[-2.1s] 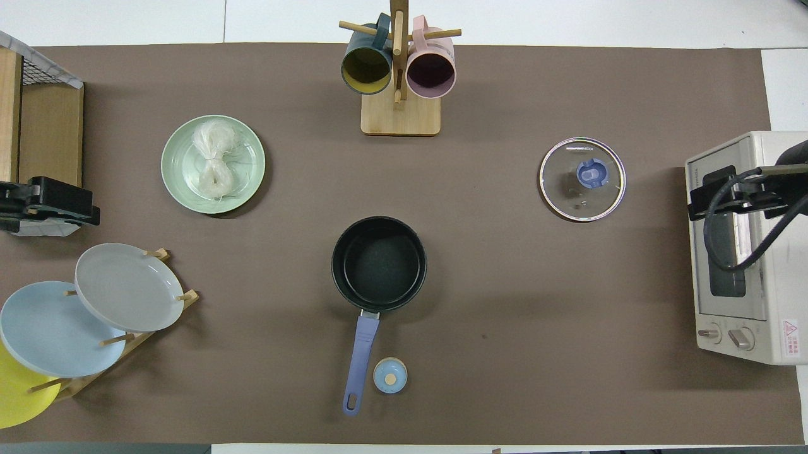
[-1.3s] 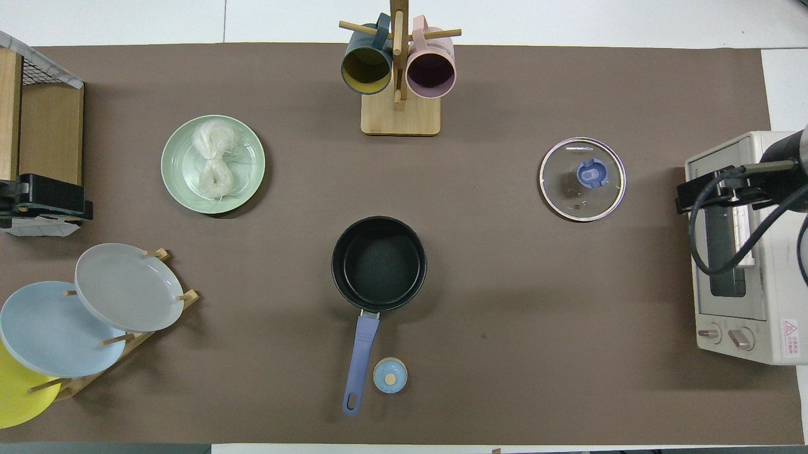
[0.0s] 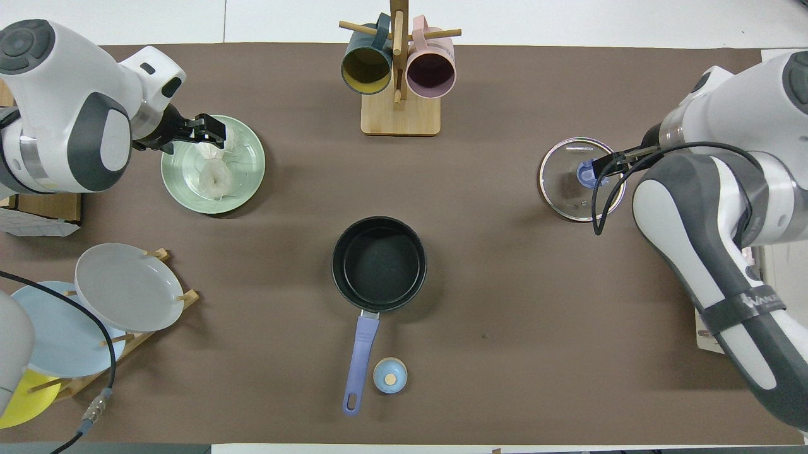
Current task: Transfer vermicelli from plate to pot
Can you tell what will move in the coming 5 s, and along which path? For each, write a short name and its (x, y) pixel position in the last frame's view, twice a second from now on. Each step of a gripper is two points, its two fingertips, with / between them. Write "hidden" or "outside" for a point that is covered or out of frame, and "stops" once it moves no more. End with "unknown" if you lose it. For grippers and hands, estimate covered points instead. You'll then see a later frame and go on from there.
white vermicelli bundle: (215, 159) (215, 159) (215, 159) (215, 159) (215, 157) (212, 148) (231, 150) (304, 206) (370, 267) (382, 284) (383, 278)
glass lid with blue knob: (582, 179) (582, 179) (582, 179) (582, 179) (582, 180) (583, 179) (591, 175) (620, 188) (652, 208) (666, 222) (665, 226)
robot's left gripper: (218, 142)/(172, 148) (238, 151)/(194, 152) (242, 162)/(200, 162) (243, 165)/(201, 165) (231, 166)/(214, 166) (224, 156)/(210, 156) (231, 146)/(216, 149) (330, 205)/(312, 209) (383, 270)/(367, 274) (390, 280)/(375, 285) (394, 272)/(380, 277)
robot's right gripper: (649, 161)/(599, 172) (629, 168)/(584, 182) (610, 169)/(569, 182) (611, 165)/(569, 178) (604, 168)/(573, 177) (602, 169)/(573, 179) (609, 158)/(578, 168) (648, 169)/(612, 182) (686, 190)/(645, 204) (700, 205)/(656, 217) (698, 207)/(655, 218)

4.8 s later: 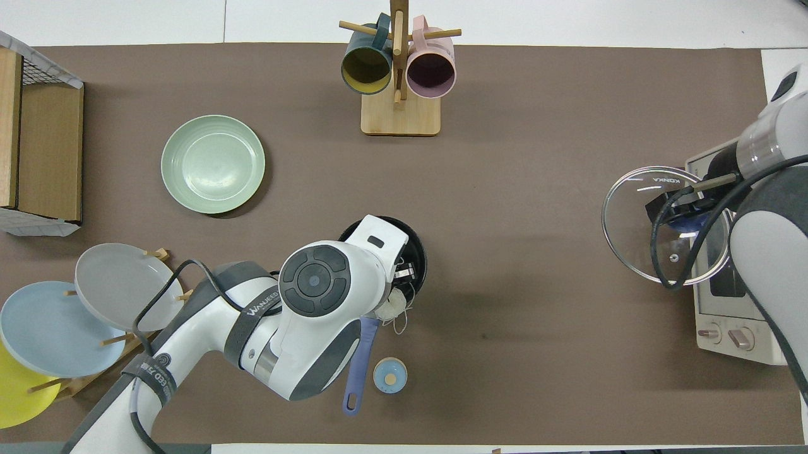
glass lid with blue knob: (665, 226) (665, 226) (665, 226) (639, 225) (565, 224) (445, 238) hidden hidden hidden hidden hidden
robot's left gripper: (390, 278)/(376, 282) (396, 266)/(383, 270) (394, 261)/(381, 265) (399, 248)/(348, 261) (275, 223)/(215, 236) (165, 216)/(104, 218) (143, 224)/(77, 225) (130, 211)/(62, 212) (137, 210)/(70, 211) (132, 205)/(64, 206) (131, 205)/(63, 206)
robot's right gripper: (698, 207)/(655, 218) (698, 207)/(655, 218) (698, 207)/(655, 218) (684, 206)/(640, 216) (601, 208)/(556, 214) (472, 213)/(429, 215) (392, 233)/(354, 233) (387, 233)/(351, 233) (383, 240)/(348, 237) (386, 241)/(352, 238) (382, 249)/(347, 246)

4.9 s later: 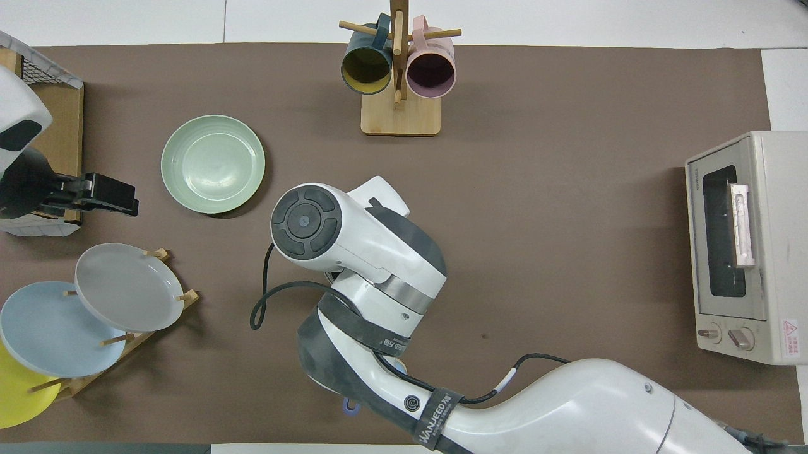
robot's right gripper: (384, 247)/(350, 244) (386, 253)/(350, 250) (391, 260)/(357, 257) (384, 257)/(349, 253) (385, 259)/(351, 255) (385, 263)/(351, 259) (396, 262)/(362, 257) (396, 263)/(360, 258) (405, 252)/(354, 246) (490, 191)/(432, 188) (668, 196)/(600, 198)

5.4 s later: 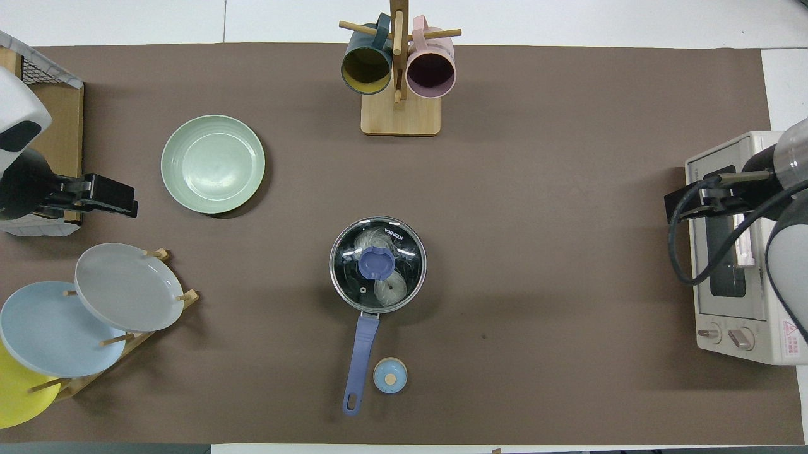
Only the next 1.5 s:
robot's right gripper: (745, 213)/(673, 216) (765, 210)/(694, 213) (773, 206)/(703, 211) (781, 205)/(711, 209)

